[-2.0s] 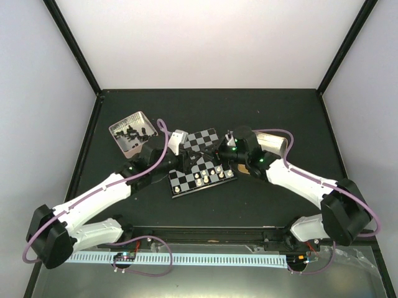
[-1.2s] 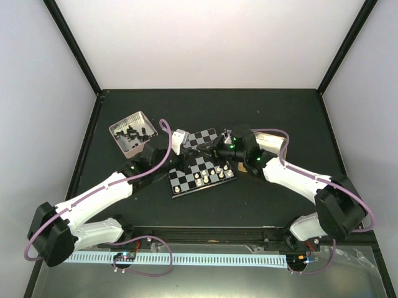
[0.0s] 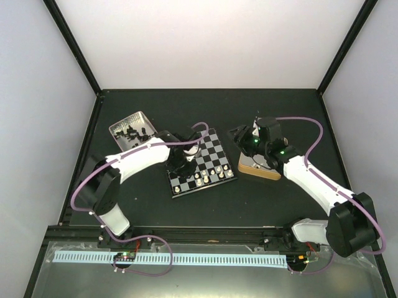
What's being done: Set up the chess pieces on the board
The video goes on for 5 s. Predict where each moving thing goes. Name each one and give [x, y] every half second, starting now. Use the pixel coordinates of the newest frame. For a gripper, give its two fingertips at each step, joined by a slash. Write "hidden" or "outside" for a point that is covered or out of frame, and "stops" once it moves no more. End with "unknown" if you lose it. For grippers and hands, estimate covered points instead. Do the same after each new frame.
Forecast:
white chess pawn: hidden hidden hidden hidden hidden hidden hidden [280, 161] [280, 161] [283, 156] [277, 146]
white chess pawn: hidden hidden hidden hidden hidden hidden hidden [280, 163] [280, 163] [284, 158] [278, 148]
left gripper: [190, 176]/[187, 178] [191, 177]/[188, 179] [192, 178]/[188, 179] [194, 176]/[189, 178] [190, 167]/[185, 171] [189, 140]/[186, 148] [192, 113]/[189, 126] [188, 105]/[185, 117] [180, 104]/[177, 116] [177, 105]/[174, 117] [177, 107]/[173, 118]
right gripper: [229, 130]/[236, 142] [230, 131]/[236, 142] [230, 132]/[236, 143] [233, 134]/[239, 144] [247, 141]/[249, 150] [257, 148]/[261, 155] [260, 152]/[267, 157] [260, 146]/[267, 150] [264, 141]/[269, 145] [266, 138]/[271, 141] [255, 138]/[261, 140]

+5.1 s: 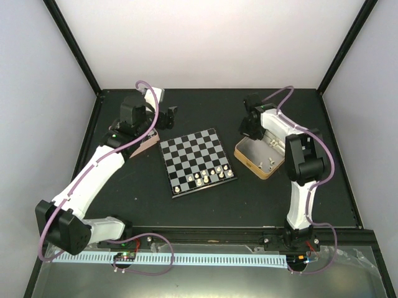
white chess pawn: [274, 143] [262, 138] hidden hidden [265, 139] [265, 139] hidden hidden hidden [188, 153] [182, 159]
white chess pawn: [275, 145] [264, 140] hidden hidden hidden hidden hidden hidden hidden hidden hidden
left gripper: [177, 107]/[173, 119] [178, 107]/[174, 119] [178, 108]/[174, 119] [178, 108]/[174, 119] [177, 108]/[174, 119] [177, 108]/[173, 119] [177, 108]/[173, 119] [180, 108]/[176, 119] [185, 127]/[181, 136] [188, 144]/[184, 151] [185, 147]/[182, 154]
right gripper: [251, 138]/[257, 140] [242, 145]/[250, 146] [254, 139]/[261, 143] [259, 137]/[266, 142] [261, 136]/[267, 141] [262, 136]/[267, 140] [263, 137]/[266, 140] [258, 132]/[260, 135] [223, 137]/[224, 140] [189, 153]/[189, 156] [182, 158]/[183, 161]

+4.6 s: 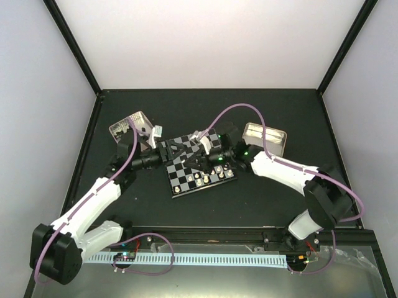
white chess pawn: [183, 161] [182, 157] [183, 153] [184, 147] [184, 143] [183, 141] [188, 149] [185, 171] hidden hidden hidden
left gripper: [187, 145]/[183, 153] [185, 148]/[181, 155] [186, 147]/[182, 154] [187, 139]/[182, 147] [187, 137]/[183, 144] [185, 135]/[182, 142] [175, 143]/[172, 151] [148, 155]/[151, 166] [140, 154]/[143, 167] stops
right gripper: [184, 161]/[185, 165] [182, 156]/[182, 159] [182, 152]/[183, 155] [184, 148]/[185, 152] [184, 142]/[185, 145] [184, 141]/[185, 144] [189, 148]/[190, 151] [185, 172]/[187, 175] [180, 181]/[183, 182] stops

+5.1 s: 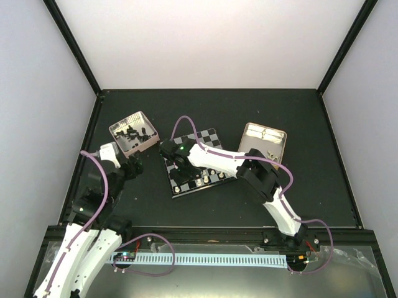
white chess pawn: hidden [184, 181] [184, 182] [183, 182] [180, 173] [175, 156] [169, 152] [170, 151] [170, 151] [169, 155] hidden
left gripper: [140, 156]/[143, 169] [140, 156]/[143, 169] [141, 157]/[144, 170] [142, 158]/[145, 170] [151, 159]/[152, 170] [169, 159]/[166, 168] [173, 155]/[170, 163] [172, 152]/[170, 158] [171, 151]/[169, 156] [171, 160]/[170, 163] [180, 176]/[177, 178]
right gripper: [179, 183]/[182, 183] [180, 180]/[183, 181] [180, 179]/[184, 180] [180, 180]/[184, 180] [178, 171]/[181, 172] [174, 154]/[176, 157] [169, 149]/[170, 153] [169, 147]/[172, 153] [171, 146]/[175, 154] [194, 141]/[199, 151] [228, 138]/[231, 148]

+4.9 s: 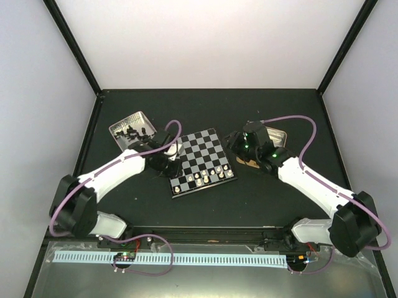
white chess pawn: hidden hidden hidden hidden hidden hidden hidden hidden hidden [215, 139] [199, 147]
left gripper: [179, 175]/[176, 177] [183, 180]/[180, 181] [184, 180]/[180, 182] [185, 173]/[180, 177] [182, 151]/[178, 162] [182, 150]/[178, 161] [182, 149]/[178, 160] [183, 148]/[178, 159] [187, 148]/[182, 158] [198, 147]/[193, 155] [201, 141]/[196, 150]
right gripper: [225, 137]/[229, 147] [235, 139]/[237, 149] [236, 140]/[238, 149] [242, 140]/[245, 149] [255, 140]/[261, 144] [256, 138]/[262, 142] [256, 135]/[263, 140] [257, 135]/[261, 138] [253, 134]/[255, 137] [216, 138]/[217, 142] [199, 145]/[200, 148]

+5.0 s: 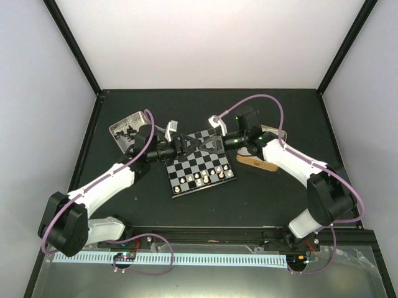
white chess pawn: [199, 147] [198, 147] [195, 145] [198, 140] [197, 139] [197, 140] [193, 143] hidden [213, 161] hidden hidden
left gripper: [201, 141]/[196, 150] [200, 139]/[196, 147] [200, 137]/[195, 144] [201, 135]/[197, 142] [201, 134]/[197, 141] [200, 135]/[196, 142] [188, 141]/[185, 150] [174, 147]/[172, 159] [169, 151]/[167, 162] stops
right gripper: [199, 145]/[200, 148] [198, 145]/[198, 148] [195, 143]/[195, 147] [198, 139]/[198, 142] [197, 138]/[198, 141] [197, 139]/[197, 142] [199, 146]/[201, 149] [208, 154]/[211, 155] [211, 159]/[215, 159] stops

